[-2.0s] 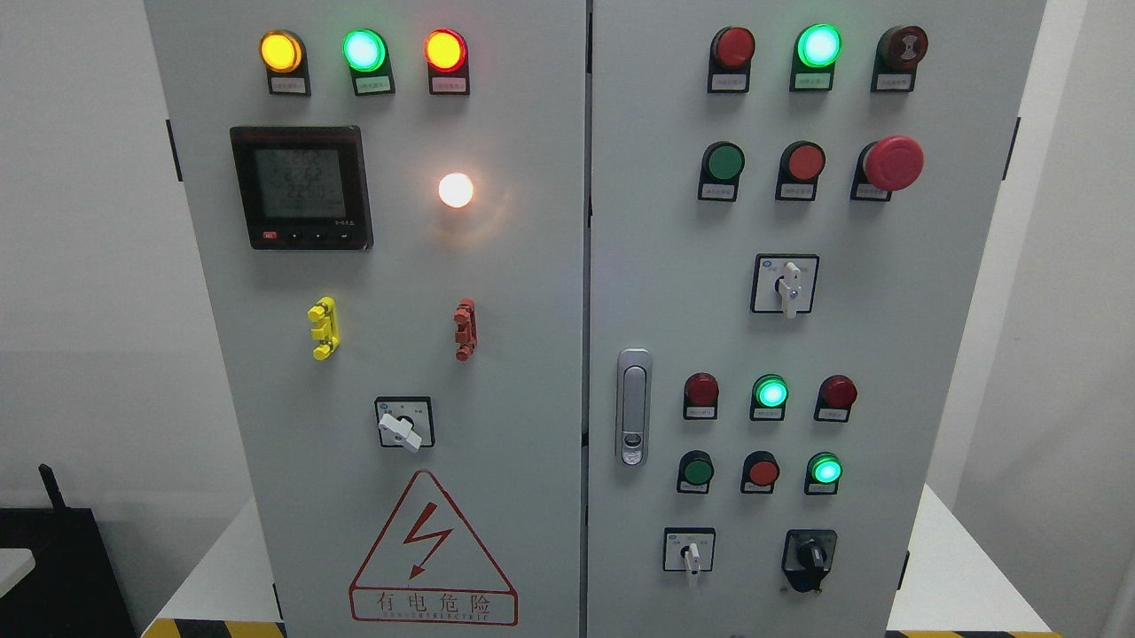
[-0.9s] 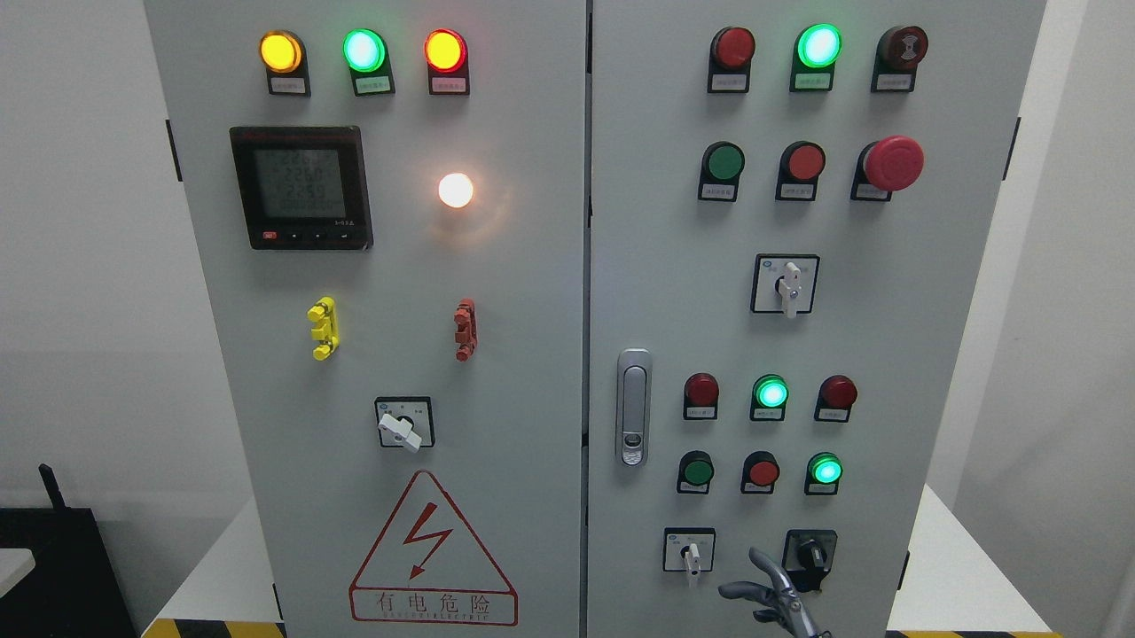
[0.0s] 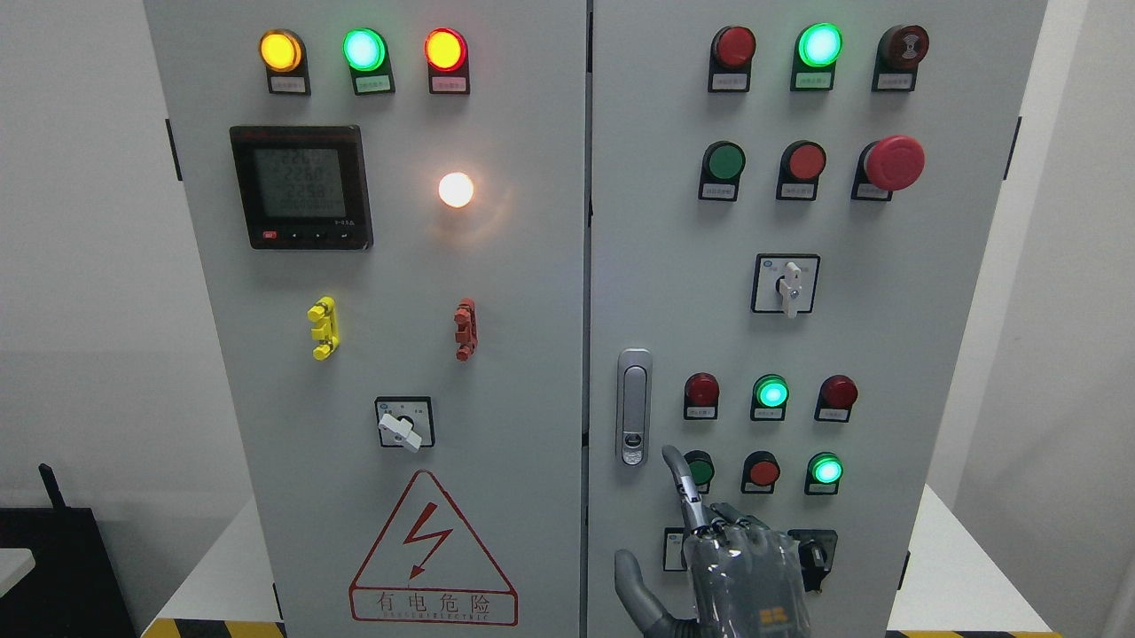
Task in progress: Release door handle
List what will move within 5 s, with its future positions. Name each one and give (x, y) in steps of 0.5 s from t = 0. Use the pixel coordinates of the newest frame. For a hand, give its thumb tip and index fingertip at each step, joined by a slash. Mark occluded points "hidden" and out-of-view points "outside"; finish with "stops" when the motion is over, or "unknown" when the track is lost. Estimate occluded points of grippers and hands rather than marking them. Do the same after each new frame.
five-fingered robot hand: (622, 555)/(669, 450) (594, 558)/(630, 454) (591, 553)/(628, 454) (591, 553)/(628, 454) (594, 551)/(630, 452) (594, 556)/(630, 452) (594, 560)/(630, 454) (594, 562)/(630, 456) (594, 562)/(631, 456) (595, 553)/(632, 452) (602, 546)/(641, 471)

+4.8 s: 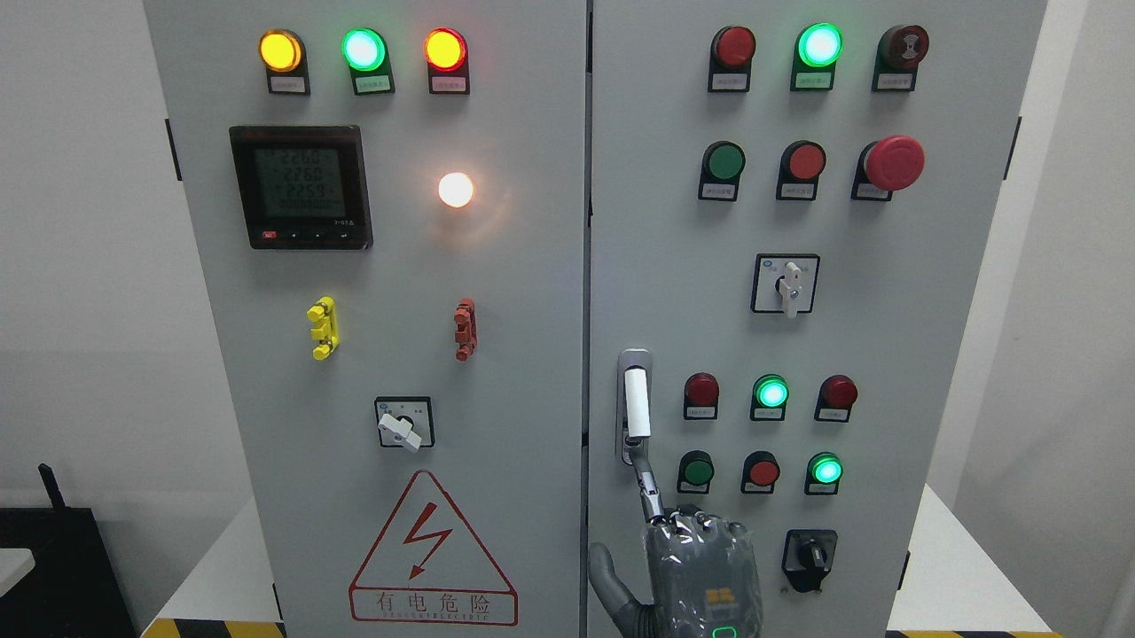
five-fingered robot hand: (596, 546)/(635, 450) (612, 546)/(651, 502) (625, 517)/(677, 483) (628, 494)/(686, 470) (626, 466)/(685, 452) (618, 453)/(678, 435) (611, 444)/(671, 425) (615, 438)/(669, 422) (621, 435)/(670, 425) stops

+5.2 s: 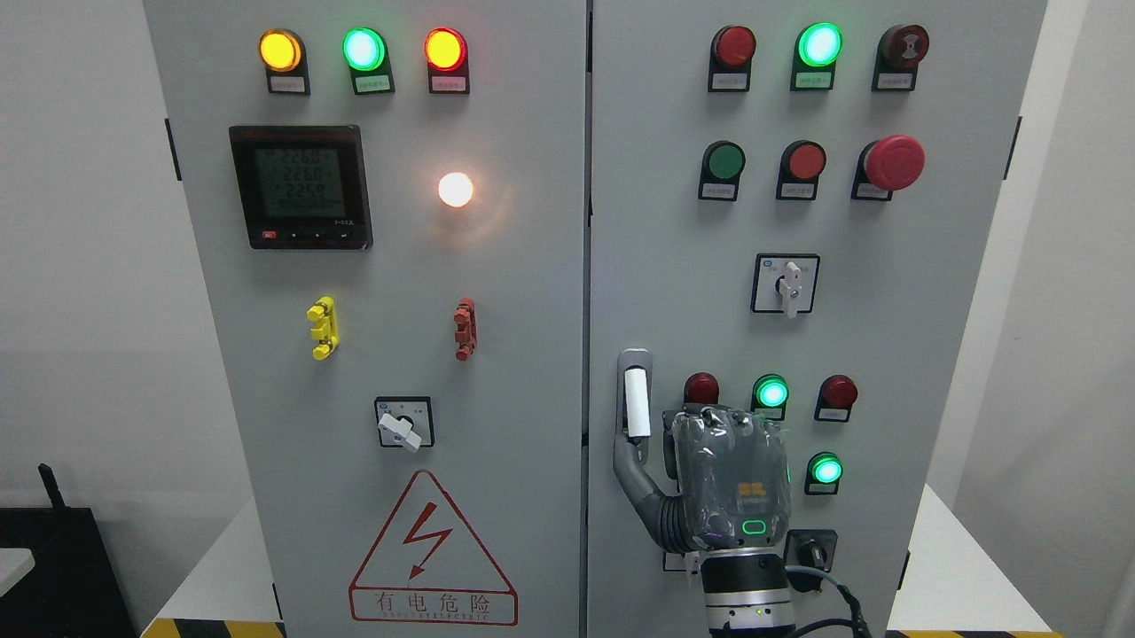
silver door handle lever: (637, 401) (638, 401) (641, 401) (643, 400) (646, 399) (647, 399) (650, 397) (653, 395) (656, 392) stops
five-fingered robot hand: (622, 432)/(670, 425) (624, 431)/(672, 425) (627, 429)/(675, 425) (631, 429)/(679, 425) (640, 429)/(685, 425) (645, 431)/(689, 425) (652, 427)/(695, 423) (660, 424)/(701, 420) (669, 415)/(708, 415) (671, 412)/(714, 410) (676, 407)/(719, 405)

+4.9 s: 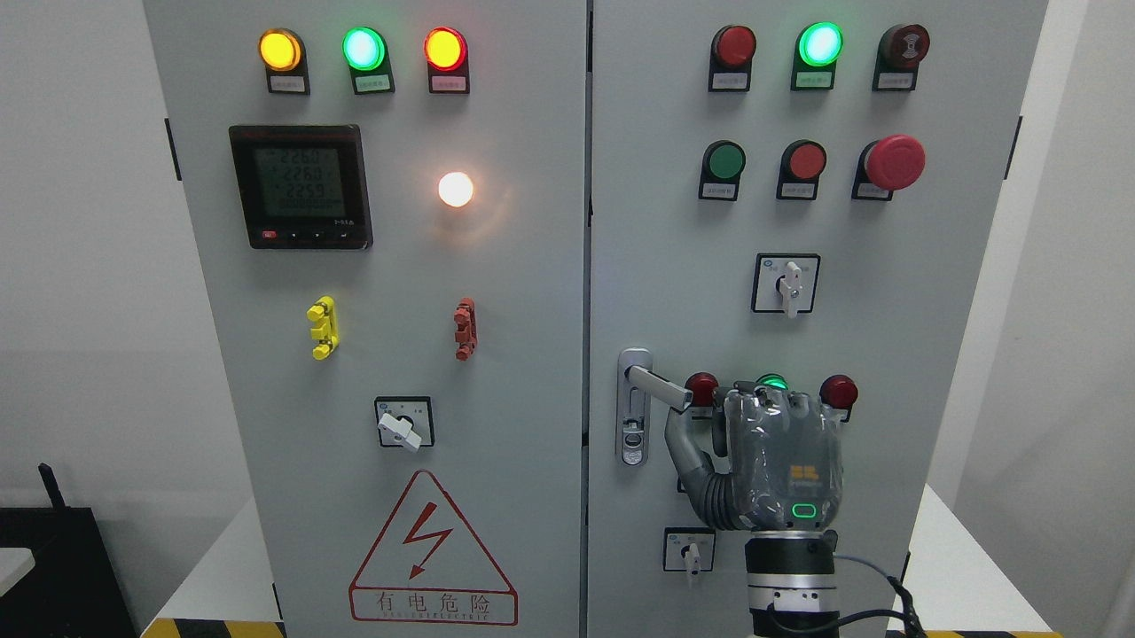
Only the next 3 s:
five-fingered robot hand: (676, 408)/(718, 406) (677, 404)/(722, 401) (677, 404)/(722, 401) (690, 431)/(731, 429) (714, 443)/(762, 412) (738, 455)/(793, 396) (763, 468)/(825, 379)

